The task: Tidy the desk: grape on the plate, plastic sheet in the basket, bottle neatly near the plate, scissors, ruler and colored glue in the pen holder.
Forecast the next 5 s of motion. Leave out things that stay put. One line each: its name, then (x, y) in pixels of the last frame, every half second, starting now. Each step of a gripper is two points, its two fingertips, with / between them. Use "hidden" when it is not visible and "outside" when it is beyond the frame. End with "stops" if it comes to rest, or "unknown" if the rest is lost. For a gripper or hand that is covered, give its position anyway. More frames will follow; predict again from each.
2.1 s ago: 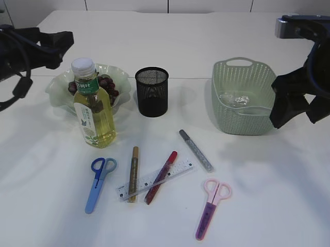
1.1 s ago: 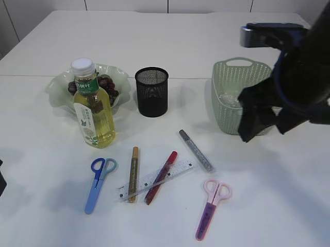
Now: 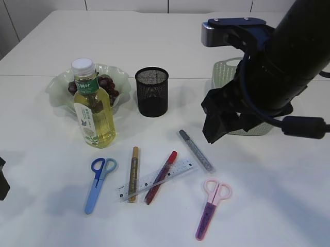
robot's left gripper: outside/(2, 194) outside/(5, 190) outside/(7, 189) outside/(8, 187) stops
robot's right gripper: (208, 137)/(238, 127) (207, 137)/(238, 127) (206, 136)/(235, 123) (188, 108)/(216, 97) (203, 138)/(231, 126) (209, 199)/(245, 201) (205, 173)/(239, 187) (200, 191)/(234, 203) (201, 199)/(233, 210) (198, 198)/(230, 209) (198, 200)/(229, 211)

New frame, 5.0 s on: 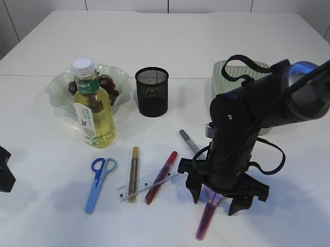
pink scissors: (212, 206) (212, 207) (213, 208) (214, 204) (201, 175) (187, 138) (178, 99) (169, 61) (163, 53) (161, 69) (158, 85)
robot's left gripper: outside/(8, 187) outside/(8, 187) outside/(7, 187) outside/(7, 187) outside/(8, 187) outside/(5, 192) outside/(7, 195) outside/(0, 207) outside/(0, 207) outside/(2, 207) outside/(4, 207)
robot's right gripper: (198, 200)/(229, 211) (199, 201)/(228, 212) (208, 205)/(220, 209) (208, 204)/(220, 208) (201, 177)/(214, 180) (183, 105)/(193, 109) (179, 24)/(188, 30) (164, 43)/(172, 44) (157, 36)/(164, 35) (152, 54)/(158, 52) (149, 53)/(161, 48)

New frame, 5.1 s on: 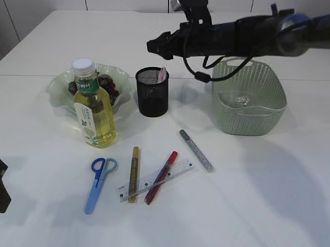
robot's left gripper: outside/(4, 207) outside/(5, 205) (1, 188)/(26, 183) (43, 147)/(69, 149) (78, 160)/(102, 159) (88, 167)/(110, 168) (91, 172)/(113, 173) (92, 179)/(113, 179) stops
robot's right gripper: (152, 46)/(165, 42) (196, 47)/(214, 47) (246, 96)/(269, 93) (270, 137)/(293, 133) (270, 136)/(293, 132) stops

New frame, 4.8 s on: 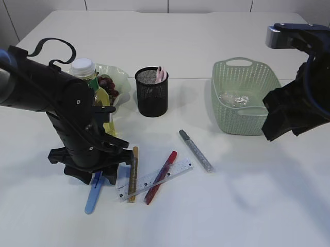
blue scissors: (98, 183) (98, 183) (98, 183) (99, 183) (98, 182) (93, 179) (92, 163) (94, 137) (108, 117) (128, 102) (148, 86)
robot's left gripper: (93, 180)/(114, 181) (93, 179)/(114, 180) (93, 182)/(114, 183) (99, 183)/(108, 183) (96, 183)/(105, 184) (90, 179)/(99, 180) (88, 164)/(97, 166) (87, 134)/(96, 136) (111, 114)/(119, 115) (140, 91)/(148, 91) (155, 81)/(164, 79)
robot's right gripper: (269, 135)/(292, 130) (268, 134)/(292, 129) (268, 133)/(291, 129) (267, 133)/(291, 128) (267, 132)/(291, 128) (267, 132)/(290, 128) (266, 132)/(290, 128) (254, 128)/(277, 126) (203, 87)/(223, 91) (186, 56)/(204, 68) (179, 27)/(196, 46)

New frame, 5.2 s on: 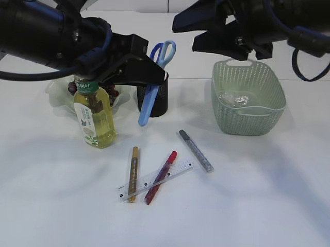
blue scissors: (156, 79) (156, 79) (156, 79) (155, 79) (157, 77) (159, 74) (153, 62) (153, 41) (153, 35) (151, 52) (151, 75)
robot's left gripper: (156, 80)/(164, 79) (156, 80)/(164, 78) (156, 80)/(164, 78) (156, 80)/(164, 79) (156, 80)/(164, 79) (144, 82)/(171, 82) (106, 85)/(118, 86) (37, 98)/(50, 101) (12, 161)/(24, 164) stops
robot's right gripper: (176, 24)/(193, 43) (153, 33)/(172, 50) (153, 43)/(170, 57) (157, 50)/(164, 56) (159, 52)/(161, 54) (161, 49)/(164, 51) (157, 43)/(160, 44) (150, 15)/(153, 16) (152, 14)/(154, 14) (148, 33)/(150, 32) (144, 37)/(155, 35)

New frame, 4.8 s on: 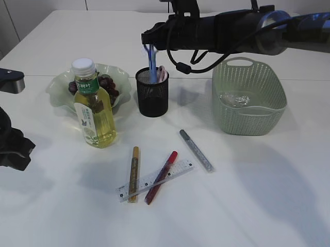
blue scissors: (152, 62) (150, 88) (151, 87) (152, 86) (152, 86) hidden hidden hidden hidden hidden hidden
robot's left gripper: (13, 161)/(25, 164) (12, 162)/(24, 166) (11, 163)/(24, 166) (10, 165)/(22, 168) (20, 170)/(33, 172) (21, 172)/(34, 174) (24, 168)/(37, 169) stops
robot's right gripper: (147, 37)/(152, 36) (143, 28)/(156, 27) (187, 39)/(203, 37) (201, 59)/(217, 53) (178, 114)/(185, 99) (153, 159)/(152, 141) (137, 188)/(134, 168) (137, 192)/(134, 170) (137, 193)/(133, 170) (139, 196)/(135, 173) (141, 196)/(137, 174)

